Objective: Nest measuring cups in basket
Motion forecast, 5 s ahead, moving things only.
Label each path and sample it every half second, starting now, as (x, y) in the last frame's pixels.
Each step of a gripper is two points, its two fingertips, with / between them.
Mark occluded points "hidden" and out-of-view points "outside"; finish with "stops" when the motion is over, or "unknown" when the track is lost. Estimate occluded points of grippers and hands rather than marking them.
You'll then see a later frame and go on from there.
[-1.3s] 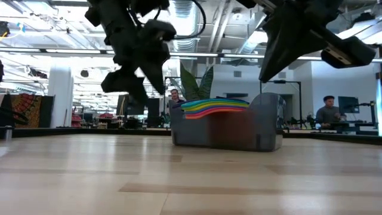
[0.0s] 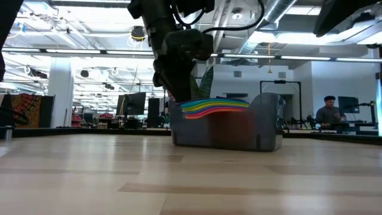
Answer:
stack of rainbow measuring cups: (224, 119) (224, 119) (224, 119) (224, 119) (229, 119) (229, 119) (229, 119) (229, 119) (231, 119) stops
robot's left gripper: (190, 106)/(190, 106) (195, 87)/(195, 87) (141, 85)/(141, 85) (174, 124)/(174, 124) (186, 121)/(187, 121) (151, 82)/(151, 82) (166, 106)/(166, 106) (168, 109)/(168, 109) (162, 103)/(162, 103) (144, 50)/(144, 50) (148, 15)/(148, 15)
robot's right gripper: (316, 34)/(317, 35) (314, 33)/(316, 34) (304, 45)/(306, 46) (309, 39)/(311, 41) (313, 38)/(314, 39) (330, 72)/(331, 72) (300, 98)/(300, 98) (285, 102)/(286, 102) (266, 102)/(267, 102) (261, 49)/(261, 50) outside

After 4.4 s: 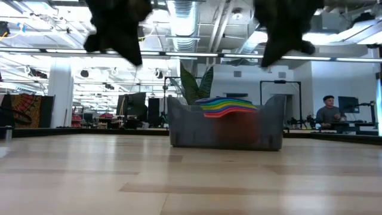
robot's left gripper: (141, 73)/(141, 73) (151, 9)/(151, 9) (137, 44)/(137, 44) (125, 48)/(125, 48) (115, 50)/(115, 50) (113, 62)/(113, 62) (109, 70)/(109, 70) (91, 52)/(91, 52) (80, 52)/(80, 52) (90, 61)/(90, 61) (90, 61)/(90, 61)
robot's right gripper: (263, 74)/(263, 75) outside (308, 3)/(308, 3) (308, 28)/(307, 29) (306, 41)/(306, 41) (305, 43)/(305, 43) (304, 52)/(302, 55) stops

